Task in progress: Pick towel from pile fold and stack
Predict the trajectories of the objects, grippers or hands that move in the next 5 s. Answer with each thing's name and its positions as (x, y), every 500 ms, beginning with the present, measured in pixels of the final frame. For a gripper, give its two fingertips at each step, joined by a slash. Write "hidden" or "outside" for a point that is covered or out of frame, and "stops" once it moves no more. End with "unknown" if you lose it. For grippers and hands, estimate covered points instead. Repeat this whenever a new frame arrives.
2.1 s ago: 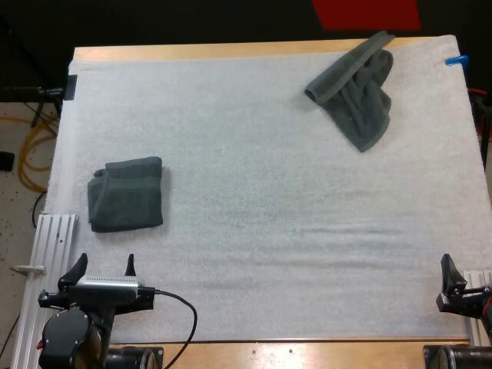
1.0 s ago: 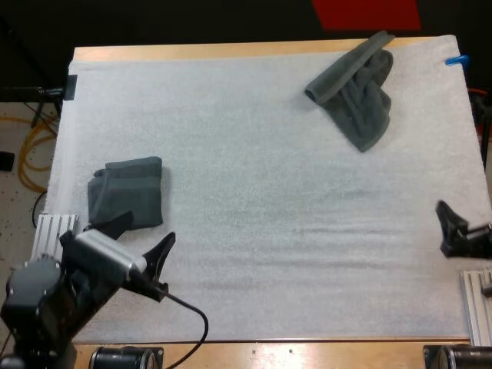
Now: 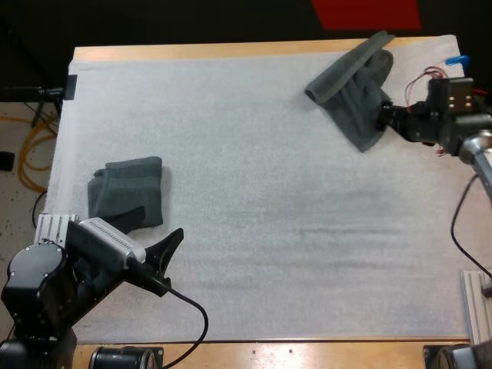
dark gray towel: (356, 91) (355, 90) (355, 90) (354, 87) (346, 100) (330, 141) (313, 183) (277, 236) (267, 244) (261, 268) (261, 281)
robot's left gripper: (145, 215)/(178, 232) (149, 217)/(181, 234) (149, 217)/(181, 234) (152, 219)/(182, 235) (152, 219)/(182, 235) (151, 216)/(182, 232) (155, 229)/(184, 243) (155, 229)/(184, 243) (155, 229)/(184, 243) (155, 229)/(184, 243) (157, 237)/(186, 250)
robot's right gripper: (377, 118)/(416, 118) (361, 112)/(393, 125) (362, 114)/(389, 128) (364, 119)/(364, 120) (380, 56)/(381, 56) (390, 64)/(390, 64) (326, 157)/(326, 157) (256, 263)/(257, 263) (246, 293)/(256, 265) (260, 292)/(271, 261) (289, 221)/(309, 194)

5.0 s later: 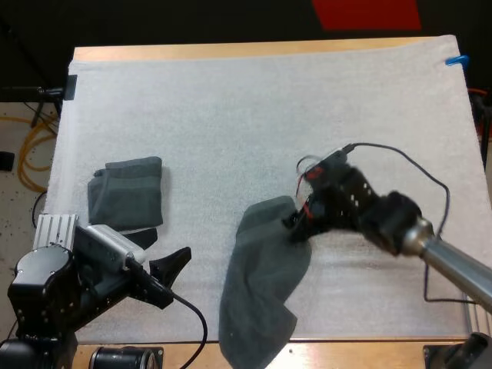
dark gray towel: (261, 281) (261, 281) (261, 280) (295, 210) (328, 141) (347, 106) (309, 209) (256, 227) (238, 231) stops
robot's left gripper: (157, 237)/(186, 250) (159, 239)/(187, 253) (161, 243)/(189, 257) (161, 243)/(189, 257) (161, 243)/(189, 257) (161, 243)/(189, 257) (162, 251)/(190, 265) (162, 252)/(190, 266) (162, 252)/(190, 267) (119, 244)/(157, 250) (118, 259)/(156, 262)
robot's right gripper: (289, 221)/(309, 194) (286, 215)/(302, 199) (280, 212)/(293, 201) (276, 159)/(277, 158) (312, 102)/(313, 101) (369, 51)/(370, 50) (244, 200)/(245, 199) (187, 212)/(187, 211) (205, 247)/(212, 219) (241, 270)/(250, 243) (252, 289)/(259, 262)

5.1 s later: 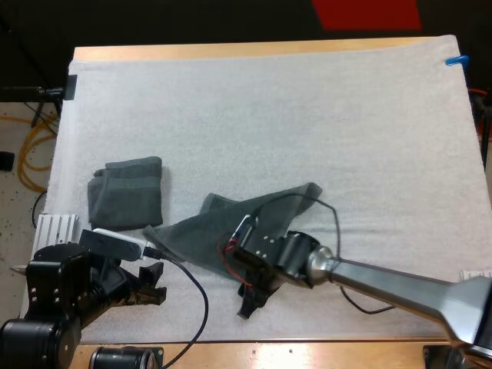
dark gray towel: (238, 231) (238, 231) (244, 241) (250, 250) (253, 254) (253, 254) (254, 254) (261, 240) (273, 218) (285, 234) (281, 253)
robot's left gripper: (121, 258)/(159, 262) (123, 258)/(160, 262) (123, 258)/(160, 262) (145, 272)/(178, 281) (160, 303)/(191, 306) (186, 293)/(213, 289) (191, 300)/(216, 294) (220, 304)/(220, 304) (238, 233)/(238, 233) (246, 247)/(246, 247) (247, 243)/(247, 243)
robot's right gripper: (249, 291)/(256, 265) (252, 291)/(258, 267) (269, 274)/(269, 274) (320, 298)/(320, 297) (316, 297)/(316, 296) (314, 296)/(315, 295) (312, 295)/(312, 294) (318, 280)/(318, 280) (322, 203)/(323, 203) (337, 215)/(337, 214) (342, 236)/(343, 235)

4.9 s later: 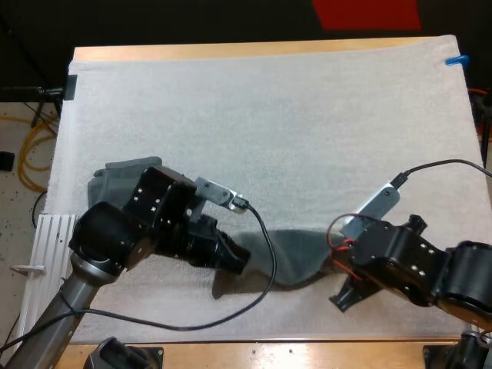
dark gray towel: (282, 261) (277, 218) (278, 205) (278, 194) (278, 190) (278, 189) (278, 189) (278, 189) (278, 189) (283, 185) (289, 181)
robot's left gripper: (249, 257)/(249, 257) (240, 184)/(240, 184) (252, 149)/(252, 149) (246, 124)/(264, 124) (238, 101)/(259, 108) (193, 139)/(220, 152) (175, 196)/(202, 208) (174, 230)/(201, 240) (173, 234)/(200, 243) (173, 234)/(200, 243) (181, 233)/(207, 241)
robot's right gripper: (347, 245)/(347, 245) (325, 169)/(325, 168) (335, 144)/(335, 143) (336, 137)/(354, 127) (349, 115)/(382, 100) (361, 149)/(396, 131) (354, 219)/(389, 205) (334, 243)/(364, 238) (314, 247)/(342, 246) (316, 248)/(323, 248) (369, 238)/(370, 237)

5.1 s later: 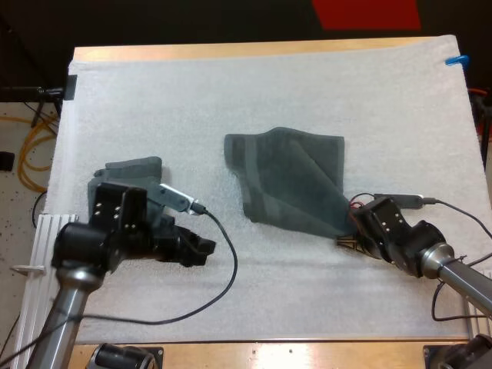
dark gray towel: (291, 181) (291, 181) (290, 181) (290, 183) (290, 184) (292, 196) (294, 215) (297, 235) (301, 255) (304, 274) (288, 257)
robot's left gripper: (191, 234)/(215, 242) (213, 212)/(234, 217) (245, 211)/(270, 226) (256, 205)/(281, 217) (272, 220)/(273, 221) (264, 242)/(264, 242) (261, 271)/(261, 271) (268, 253)/(268, 253) (257, 253)/(257, 253) (248, 272)/(248, 272) (252, 214)/(252, 214)
robot's right gripper: (372, 236)/(373, 236) (373, 235)/(374, 235) (372, 238)/(373, 238) (372, 238)/(374, 238) (372, 239)/(373, 239) (359, 231)/(360, 231) (363, 259)/(364, 258) (356, 216)/(358, 216) (373, 219)/(375, 218) (372, 264)/(373, 263) (340, 204)/(341, 204)

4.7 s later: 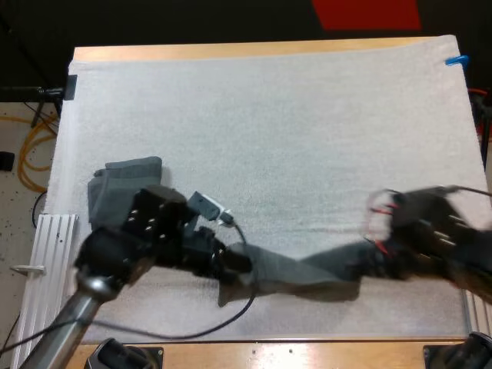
dark gray towel: (294, 274) (284, 245) (278, 225) (277, 221) (277, 217) stops
robot's left gripper: (251, 265)/(251, 265) (246, 195)/(246, 195) (239, 179)/(239, 179) (235, 177)/(243, 176) (216, 147)/(232, 150) (174, 189)/(197, 198) (164, 238)/(196, 246) (167, 257)/(198, 262) (170, 257)/(200, 262) (177, 263)/(206, 265) (192, 260)/(218, 254)
robot's right gripper: (364, 253)/(365, 252) (334, 183)/(335, 183) (335, 165)/(336, 165) (327, 164)/(345, 160) (325, 145)/(355, 132) (347, 189)/(378, 176) (358, 255)/(388, 246) (341, 266)/(368, 265) (327, 261)/(348, 263) (342, 264)/(342, 264) (342, 264)/(343, 264)

